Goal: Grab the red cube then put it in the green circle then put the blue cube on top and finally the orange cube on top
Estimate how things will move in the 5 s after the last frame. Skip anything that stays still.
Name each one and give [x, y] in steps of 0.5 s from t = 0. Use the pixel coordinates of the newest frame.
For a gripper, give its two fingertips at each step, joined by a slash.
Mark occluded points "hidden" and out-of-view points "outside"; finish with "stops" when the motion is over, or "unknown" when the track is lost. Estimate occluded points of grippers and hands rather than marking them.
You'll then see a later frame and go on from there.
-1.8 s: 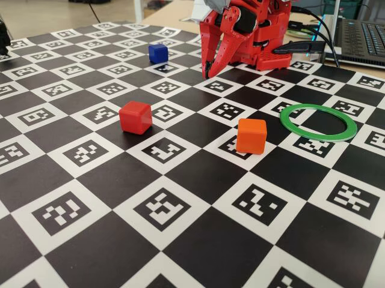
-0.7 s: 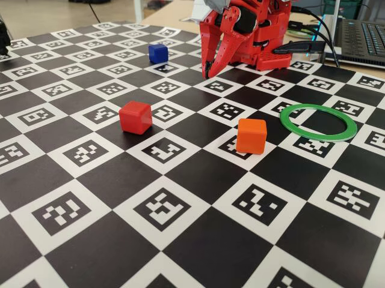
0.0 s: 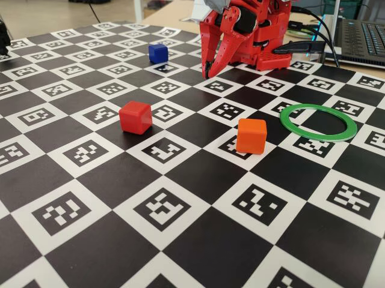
red robot gripper: [210, 77]/[205, 77] [210, 77]/[205, 77] [210, 77]/[205, 77] [211, 70]/[205, 71] outside outside outside [93, 84]/[154, 74] [105, 128]/[159, 110] [106, 132]/[159, 113] [114, 140]/[156, 117]

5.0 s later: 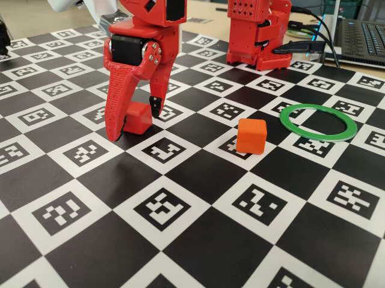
red cube: [135, 118] [135, 118] [139, 109] [143, 102] hidden hidden [320, 29] [332, 77] [328, 98] [324, 104] [320, 110]
red robot gripper: [114, 140]/[156, 117] [112, 142]/[150, 119] [126, 130]/[151, 109] [137, 119]/[152, 102] outside outside [310, 44]/[323, 32] [327, 93]/[334, 78] [324, 114]/[331, 99] [319, 120]/[327, 104] [315, 125]/[323, 110]

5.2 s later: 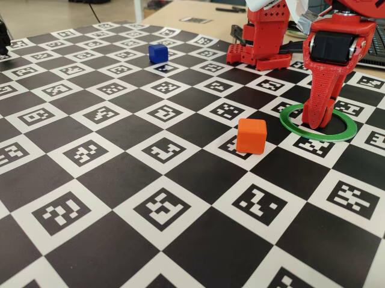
red robot gripper: [313, 128]/[321, 112] [307, 127]/[320, 111] [301, 126]/[320, 110] [319, 87]/[332, 73] [216, 20]/[243, 14] [176, 19]/[207, 14] [160, 36]/[191, 30] [145, 53]/[175, 46] [138, 58]/[169, 52] [135, 59]/[170, 54] [134, 58]/[171, 55]

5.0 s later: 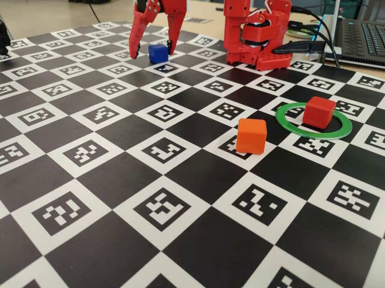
blue cube: [158, 53] [156, 47] [152, 37] hidden hidden [320, 50] [334, 61] [326, 74] [322, 86] [328, 87] [331, 89]
red robot gripper: [134, 58]/[171, 55] [144, 52]/[166, 48] [141, 43]/[162, 38] outside outside [310, 61]/[327, 46] [325, 73]/[339, 57] [318, 86]/[332, 70] [313, 98]/[328, 82] [320, 99]/[332, 83] [323, 100]/[335, 84]

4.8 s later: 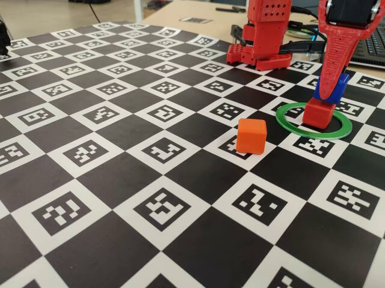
red robot gripper: [324, 99]/[335, 83] [322, 101]/[334, 86] [322, 102]/[334, 87] [317, 105]/[333, 88] [312, 81]/[327, 63] [300, 63]/[309, 44] [262, 92]/[278, 69] [237, 136]/[262, 109] [238, 164]/[259, 132] [242, 169]/[256, 134] [244, 167]/[254, 136]

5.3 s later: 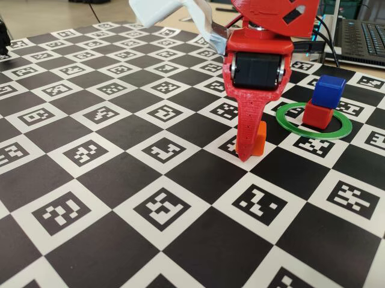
orange cube: [251, 138] [250, 85] [243, 1] hidden [347, 14] [347, 40] [339, 57] [336, 64] [336, 67] stops
red robot gripper: [244, 161]/[253, 136] [238, 103]/[253, 84] [223, 10]/[248, 0] outside [332, 31]/[350, 13] [331, 57]/[349, 38] [324, 73]/[341, 56] [323, 80]/[339, 62] [323, 83]/[338, 66] [323, 84]/[338, 66] [317, 88]/[337, 67]

